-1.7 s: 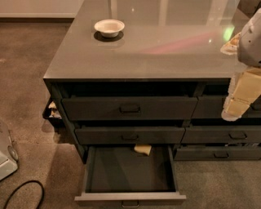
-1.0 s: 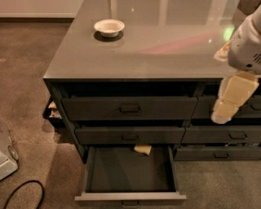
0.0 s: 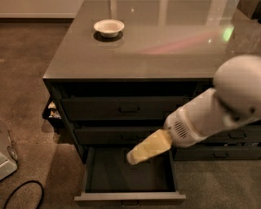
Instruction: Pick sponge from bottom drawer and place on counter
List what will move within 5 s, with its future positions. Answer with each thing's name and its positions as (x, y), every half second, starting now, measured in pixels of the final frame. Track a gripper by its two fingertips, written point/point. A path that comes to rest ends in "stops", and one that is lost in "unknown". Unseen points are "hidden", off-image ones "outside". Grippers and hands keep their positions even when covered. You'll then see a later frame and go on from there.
robot gripper: (130, 160)/(166, 127) (128, 162)/(166, 133) (136, 172)/(169, 148) (147, 185)/(175, 167) (159, 198)/(181, 187) (159, 204)/(184, 194) (157, 206)/(180, 199) (152, 205)/(175, 199) (145, 198)/(164, 188) (139, 191)/(156, 180) (136, 185)/(153, 177)

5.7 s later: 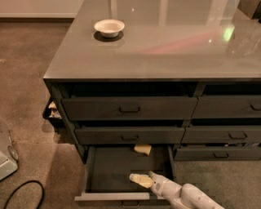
robot gripper: (130, 177)/(150, 172) (131, 175)/(152, 169) (135, 170)/(156, 163) (140, 166)/(163, 157) (144, 163)/(167, 152) (144, 161)/(168, 149) (143, 160)/(166, 148) (142, 159)/(165, 148) (140, 158)/(164, 146) (140, 157)/(163, 145) (139, 157)/(160, 145)

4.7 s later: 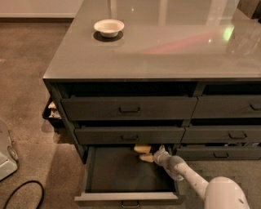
yellow sponge: (143, 149) (143, 149) (143, 149) (142, 149) (141, 148) (140, 149) (139, 153) (139, 161) (142, 165) (143, 167) (139, 165)
robot gripper: (140, 157)/(162, 145) (138, 157)/(159, 146) (136, 158)/(157, 146) (137, 155)/(149, 146) (138, 153)/(146, 146) (138, 154)/(144, 147) (139, 158)/(144, 150) (140, 167)/(145, 156) (143, 172)/(148, 159) (145, 174)/(149, 159) (142, 172)/(145, 155)

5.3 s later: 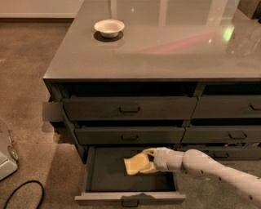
yellow sponge: (137, 164) (135, 153) (135, 148) (136, 146) (139, 135) (138, 116) (122, 93) (107, 73) (101, 58) (95, 42) (96, 40)
robot gripper: (140, 171)/(143, 152) (138, 161)/(141, 142) (137, 156)/(142, 137) (137, 154)/(143, 136) (141, 144)/(147, 124) (142, 126)/(147, 103) (127, 103)/(129, 78) (113, 83)/(113, 56) (108, 67)/(106, 40) (102, 51)/(100, 24) (102, 50)/(98, 24)

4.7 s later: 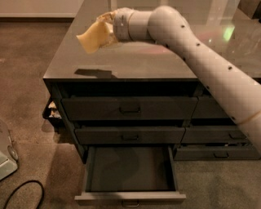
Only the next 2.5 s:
yellow sponge: (93, 37) (97, 42) (101, 49) (103, 49) (104, 50) (105, 51)
robot gripper: (100, 46)/(97, 19) (104, 51)/(100, 26) (108, 56)/(104, 33) (109, 57)/(103, 28) (110, 58)/(103, 24) (110, 59)/(102, 21)

